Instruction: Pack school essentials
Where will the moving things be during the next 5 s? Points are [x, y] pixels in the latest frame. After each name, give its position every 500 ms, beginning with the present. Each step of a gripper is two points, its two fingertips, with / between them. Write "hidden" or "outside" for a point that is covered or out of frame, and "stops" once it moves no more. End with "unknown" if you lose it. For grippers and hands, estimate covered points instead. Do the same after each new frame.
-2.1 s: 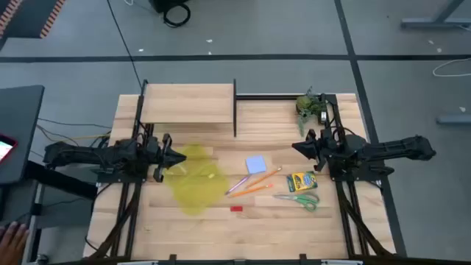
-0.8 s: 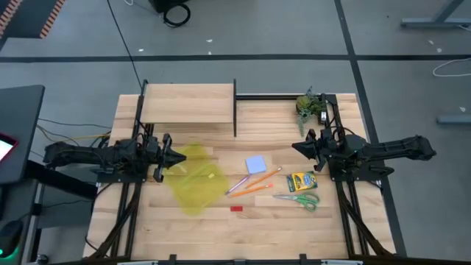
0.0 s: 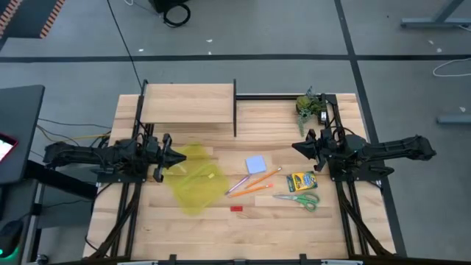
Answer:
left gripper: [186, 157]/[186, 158] [186, 155]/[186, 156] [185, 143]/[185, 144] [194, 142]/[195, 146] [207, 152]/[210, 157] [219, 162]/[224, 168] [228, 166]/[234, 172] [235, 168]/[241, 173] [236, 170]/[242, 176] [237, 174]/[243, 180] [236, 179]/[242, 184]

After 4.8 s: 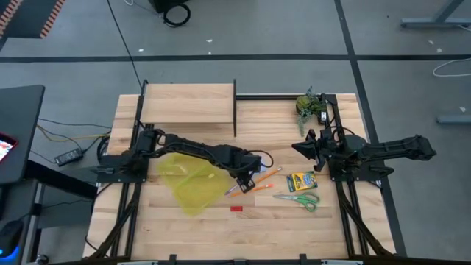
purple pen: [238, 185] [238, 185] [238, 184] [241, 181] [245, 178] [247, 174] hidden hidden [195, 179] [193, 183] [192, 184]
left gripper: [236, 177]/[242, 183] [236, 181]/[242, 186] [238, 183]/[241, 185] [241, 179]/[244, 182] [244, 176]/[246, 178] [246, 173]/[248, 175] [235, 169]/[238, 171] [213, 172]/[216, 174] [195, 177]/[197, 180] [194, 181]/[196, 183] [193, 181]/[196, 185]

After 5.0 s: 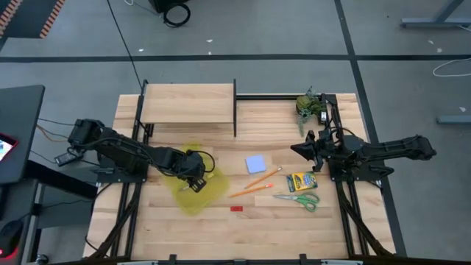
left gripper: [193, 181]/[196, 185] [198, 180]/[201, 185] [195, 182]/[197, 187] [194, 184]/[195, 188] [193, 182]/[195, 185] [199, 180]/[201, 183] [209, 177]/[212, 181] [219, 175]/[222, 180] [238, 176]/[240, 181] [251, 177]/[252, 182] [255, 177]/[257, 183]

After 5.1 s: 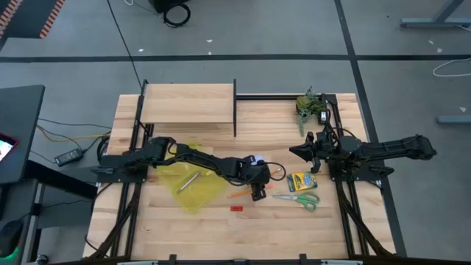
left gripper: [255, 177]/[258, 183] [256, 177]/[258, 180] [256, 176]/[258, 181] [256, 176]/[258, 180] [256, 175]/[257, 179] [255, 175]/[256, 178] [251, 174]/[253, 179] [246, 173]/[249, 178] [246, 174]/[248, 179] [252, 179]/[253, 184] [260, 185]/[261, 190]

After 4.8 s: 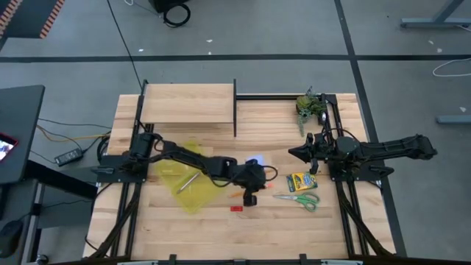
left gripper: [258, 183]/[258, 188] [264, 188]/[266, 192] [267, 191]/[268, 194] [267, 190]/[267, 193] [266, 186]/[268, 191] [267, 184]/[268, 191] [268, 183]/[269, 191] [270, 181]/[271, 190] stops

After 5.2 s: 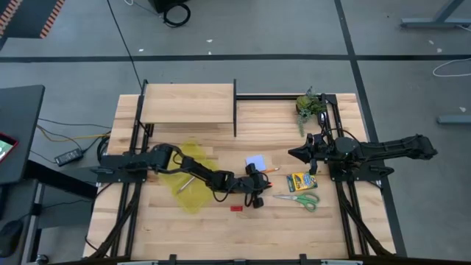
orange mechanical pencil: [250, 188] [254, 186] [258, 185] [261, 180] [259, 177] [255, 177] [250, 179] [240, 183] [230, 183] [220, 180] [209, 177]
left gripper: [272, 183]/[272, 187] [275, 182]/[276, 186] [279, 181]/[280, 185] [283, 175]/[283, 179] [282, 167]/[283, 172] [277, 169]/[278, 173] [271, 172]/[273, 175] [261, 178]/[263, 182] [251, 179]/[252, 183] [240, 175]/[241, 178] [228, 170]/[230, 173]

